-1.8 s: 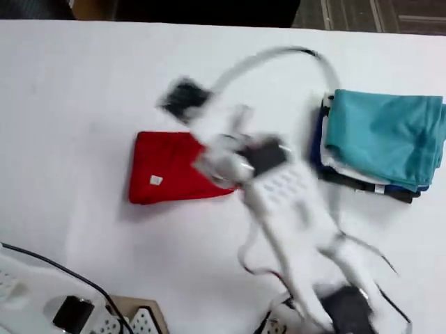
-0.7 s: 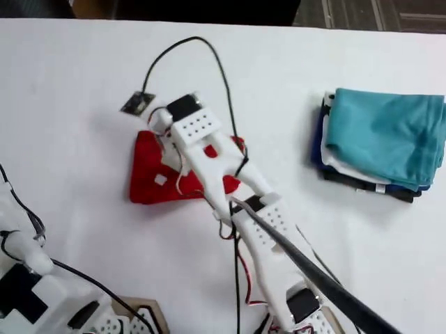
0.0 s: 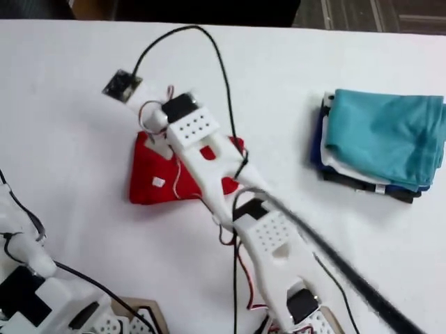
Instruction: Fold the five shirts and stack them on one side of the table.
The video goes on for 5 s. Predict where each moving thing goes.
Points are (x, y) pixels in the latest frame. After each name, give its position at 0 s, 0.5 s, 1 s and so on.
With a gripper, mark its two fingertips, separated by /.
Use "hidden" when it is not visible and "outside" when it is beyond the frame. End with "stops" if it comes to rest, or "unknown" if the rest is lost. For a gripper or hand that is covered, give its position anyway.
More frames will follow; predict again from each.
red shirt: (186, 167) (187, 166) (187, 167) (187, 167) (187, 167) (187, 167) (190, 169) (194, 172) (193, 174) stops
right gripper: (169, 150)/(176, 143) (186, 161)/(193, 154) (206, 172)/(213, 166) (183, 160)/(190, 153) (174, 161)/(181, 154) (183, 162)/(190, 156) (210, 165)/(216, 159) (220, 176)/(225, 171) (216, 183)/(222, 178) (213, 191)/(219, 185) (206, 206)/(213, 199)

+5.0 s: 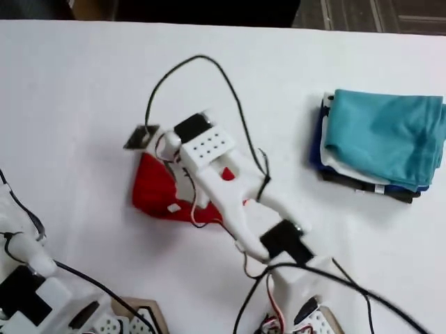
red shirt: (193, 177) (193, 177) (194, 179) (194, 182) (194, 184) (194, 184) (193, 182) (192, 168) (192, 162) stops
right gripper: (206, 206)/(213, 199) (216, 183)/(223, 176) (225, 182)/(234, 173) (235, 181)/(245, 170) (243, 182)/(255, 169) (244, 190)/(257, 179) (244, 184)/(250, 178) (236, 150)/(243, 144) (223, 149)/(230, 142) (207, 169)/(215, 161) (192, 188)/(200, 180)

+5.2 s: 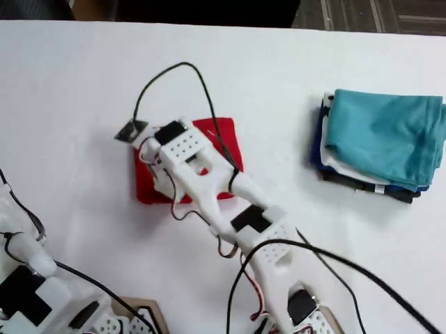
red shirt: (188, 162) (188, 162) (188, 162) (189, 163) (190, 168) (189, 168) (188, 166) (236, 150) (307, 123) (351, 122) (375, 125)
right gripper: (185, 196)/(194, 187) (198, 179)/(212, 172) (211, 161)/(229, 156) (211, 157)/(234, 152) (219, 174)/(230, 170) (222, 175)/(229, 172) (224, 173)/(229, 170) (263, 153)/(269, 149) (321, 135)/(327, 131) (373, 131)/(379, 127) (406, 131)/(413, 126)

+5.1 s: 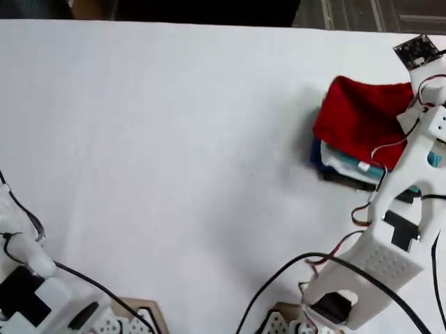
red shirt: (376, 125) (392, 123) (397, 123) (397, 123) (397, 123) (398, 124) (397, 125) (391, 130) stops
right gripper: (408, 131)/(415, 127) (427, 131)/(433, 127) (433, 124)/(444, 121) (420, 124)/(435, 120) (353, 127)/(369, 124) (343, 160)/(356, 156) (343, 157)/(354, 154) (341, 163)/(349, 160) (354, 157)/(362, 154) (393, 154)/(401, 153) (410, 155)/(418, 155)

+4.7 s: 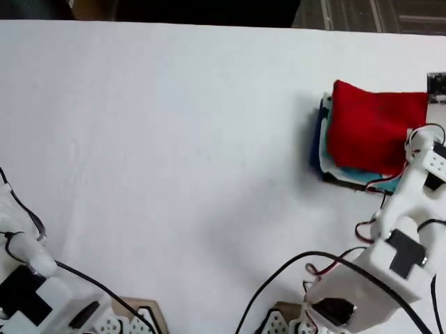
left gripper: outside outside outside (108, 206)/(115, 208) (113, 225)/(121, 227) (113, 228)/(121, 229) (113, 229)/(121, 229) (113, 229)/(121, 229) (121, 230)/(129, 231) (123, 231)/(132, 232) (119, 230)/(127, 230)
right gripper: (413, 160)/(420, 160) (408, 151)/(417, 151) (365, 172)/(373, 172) (326, 193)/(334, 193) (307, 217)/(315, 215) (289, 223)/(297, 222) (297, 218)/(305, 219) (303, 237)/(311, 239) (294, 244)/(302, 244) (287, 244)/(296, 243) (285, 245)/(293, 244)

